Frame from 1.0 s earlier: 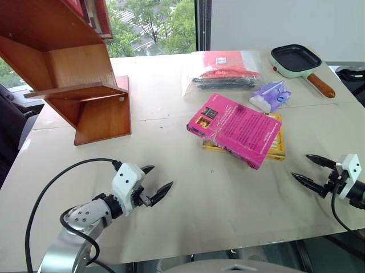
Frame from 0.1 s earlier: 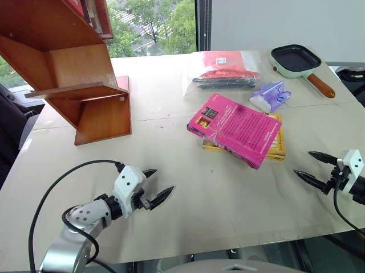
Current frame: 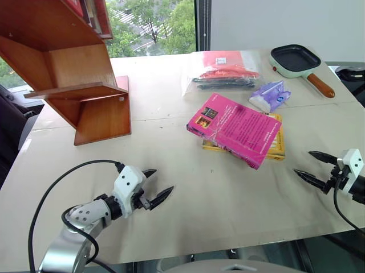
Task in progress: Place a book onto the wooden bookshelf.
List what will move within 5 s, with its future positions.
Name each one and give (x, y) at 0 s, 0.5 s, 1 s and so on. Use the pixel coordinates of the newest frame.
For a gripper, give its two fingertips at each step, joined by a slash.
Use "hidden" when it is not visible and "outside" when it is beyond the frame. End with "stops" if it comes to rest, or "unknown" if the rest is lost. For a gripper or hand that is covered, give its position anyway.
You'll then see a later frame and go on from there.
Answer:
pink book: (234, 130) (234, 130) (230, 129) (230, 135) (228, 141) (233, 142) (232, 141) (215, 112) (183, 71) (131, 62) (93, 65)
left gripper: (157, 169)/(174, 186) (160, 141)/(173, 167) (152, 125)/(167, 150) (148, 129)/(163, 153) (155, 139)/(168, 159) (186, 155)/(199, 158) (215, 154)/(222, 151) (206, 135)/(211, 133) (162, 91)/(167, 96) (98, 59)/(101, 72) (61, 61)/(65, 74)
right gripper: (308, 151)/(293, 169) (313, 106)/(298, 117) (286, 106)/(283, 109) (264, 125)/(263, 128) (259, 134)/(257, 140) (293, 146)/(287, 165) (305, 160)/(295, 190) (304, 147)/(292, 176) (288, 114)/(278, 140) (266, 81)/(261, 104) (254, 73)/(253, 95)

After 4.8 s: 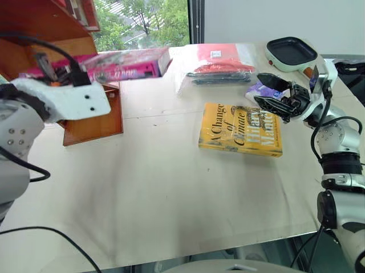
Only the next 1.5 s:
pink book: (101, 67) (81, 63) (77, 68) (73, 73)
left gripper: (70, 61)/(73, 75) (48, 61)/(52, 73) (41, 62)/(47, 80) (33, 63)/(41, 86)
right gripper: (257, 76)/(254, 97) (250, 69)/(252, 92) (249, 67)/(252, 88) (249, 65)/(252, 84)

